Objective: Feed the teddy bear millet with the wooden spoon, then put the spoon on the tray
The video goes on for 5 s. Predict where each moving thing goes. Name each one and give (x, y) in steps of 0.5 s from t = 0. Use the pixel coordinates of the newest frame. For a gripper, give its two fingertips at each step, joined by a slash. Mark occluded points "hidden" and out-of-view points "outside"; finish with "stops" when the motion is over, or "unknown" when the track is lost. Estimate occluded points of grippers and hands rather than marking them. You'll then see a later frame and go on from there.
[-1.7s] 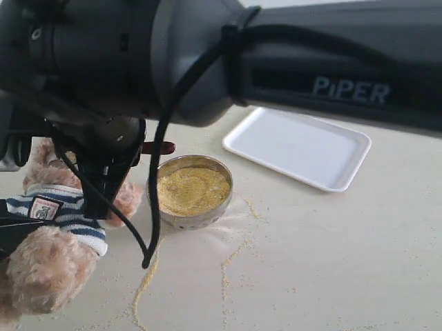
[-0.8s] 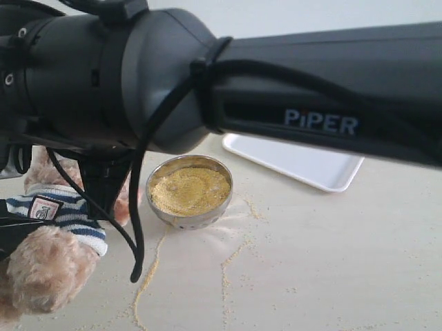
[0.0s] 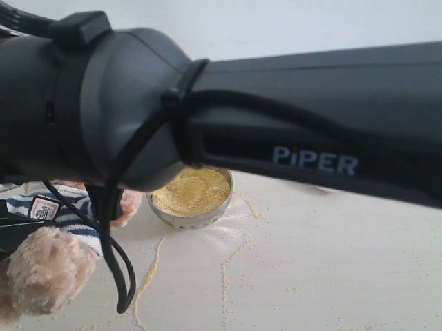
dark wooden spoon: hidden (121, 33) (177, 70) (248, 115) (279, 142) (250, 141) (234, 154) (220, 161) (210, 154) (212, 168) (215, 182)
teddy bear in striped sweater: (58, 225) (60, 227) (59, 222) (58, 214) (56, 208) (55, 204) (55, 203) (57, 207) stops
robot's left gripper: (45, 243)/(59, 229) (45, 242)/(59, 230) (45, 242)/(59, 230) (45, 237)/(59, 223) (40, 224)/(54, 208) (37, 221)/(51, 205) (40, 220)/(53, 204) (45, 228)/(57, 212) (50, 228)/(62, 212) (52, 226)/(64, 210) (54, 225)/(65, 208)
robot's right gripper: (132, 140)/(131, 128) (134, 57)/(137, 42) (196, 31)/(205, 19) (253, 48)/(262, 40) (278, 153)/(284, 145) (246, 139)/(251, 131) (245, 163)/(248, 155) (251, 179)/(252, 169) (221, 162)/(220, 152) (215, 184)/(215, 175) (223, 191)/(224, 181)

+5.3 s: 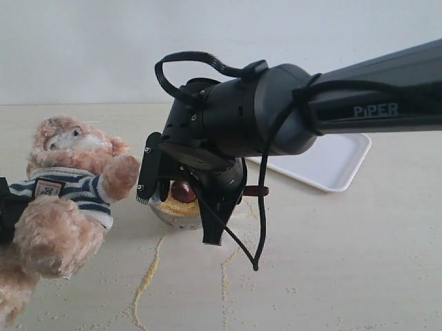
dark wooden spoon: (216, 191) (214, 189) (212, 189) (214, 192) (219, 187) (233, 189) (230, 177) (221, 171) (199, 158) (163, 107) (132, 119)
teddy bear in striped sweater: (60, 208) (60, 208) (60, 208) (60, 208) (60, 208) (60, 208) (60, 208) (60, 208) (61, 208) (65, 211) (69, 215)
robot's left gripper: (54, 225)/(65, 208) (54, 225)/(65, 208) (54, 225)/(65, 208) (54, 225)/(65, 208) (54, 225)/(65, 208) (54, 225)/(65, 208) (54, 225)/(65, 208) (54, 225)/(65, 208) (55, 224)/(66, 207) (57, 224)/(68, 208) (66, 227)/(77, 212)
robot's right gripper: (226, 197)/(228, 188) (223, 202)/(225, 193) (222, 195)/(224, 186) (222, 203)/(224, 193) (229, 189)/(233, 180) (239, 204)/(243, 197) (242, 210)/(247, 203) (230, 176)/(236, 170) (206, 169)/(213, 163) (171, 112)/(179, 107) (141, 140)/(148, 132)

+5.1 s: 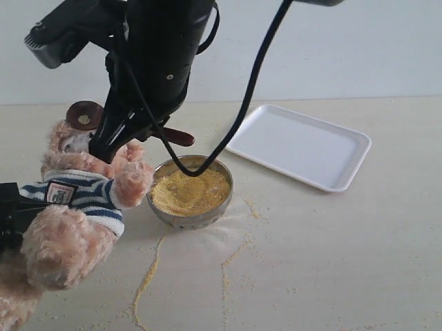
dark wooden spoon: (126, 126) (128, 139) (127, 137) hidden hidden (148, 90) (291, 130) (329, 118) (313, 118) (306, 137) (303, 141)
robot's right gripper: (136, 137)/(143, 128) (141, 148)/(145, 137) (140, 136)/(141, 125) (132, 136)/(132, 124) (147, 134)/(147, 123) (162, 99)/(166, 87) (305, 139)/(313, 131) (318, 93)/(326, 89) (307, 128)/(314, 125) (306, 148)/(313, 146) (300, 152)/(314, 149)

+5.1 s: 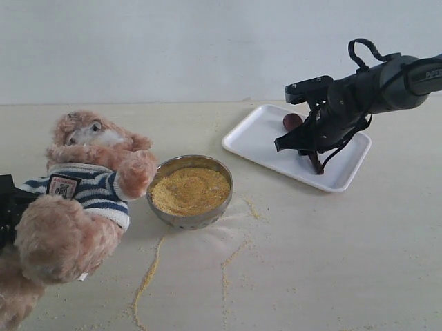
teddy bear in striped sweater: (73, 210) (73, 210) (71, 214) (69, 217) (66, 217) (63, 217) (63, 218) (62, 220) (65, 221) (68, 222) (80, 226)
robot's left gripper: (72, 222)/(81, 206) (72, 222)/(81, 206) (65, 226)/(77, 213) (65, 225)/(77, 214) (60, 226)/(75, 220) (51, 223)/(67, 217) (52, 219)/(69, 212) (56, 229)/(72, 221) (52, 231)/(76, 219) (45, 232)/(80, 205) (6, 141)/(40, 118)
robot's right gripper: (298, 153)/(317, 149) (317, 108)/(340, 102) outside outside outside outside outside outside stops

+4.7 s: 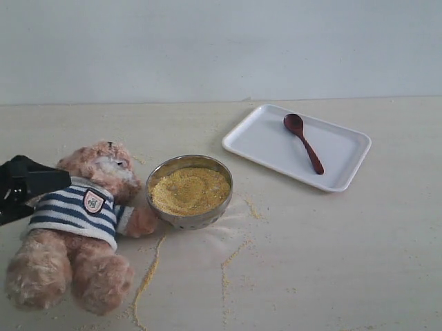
robot's left gripper: (37, 208)/(72, 181) outside outside stops

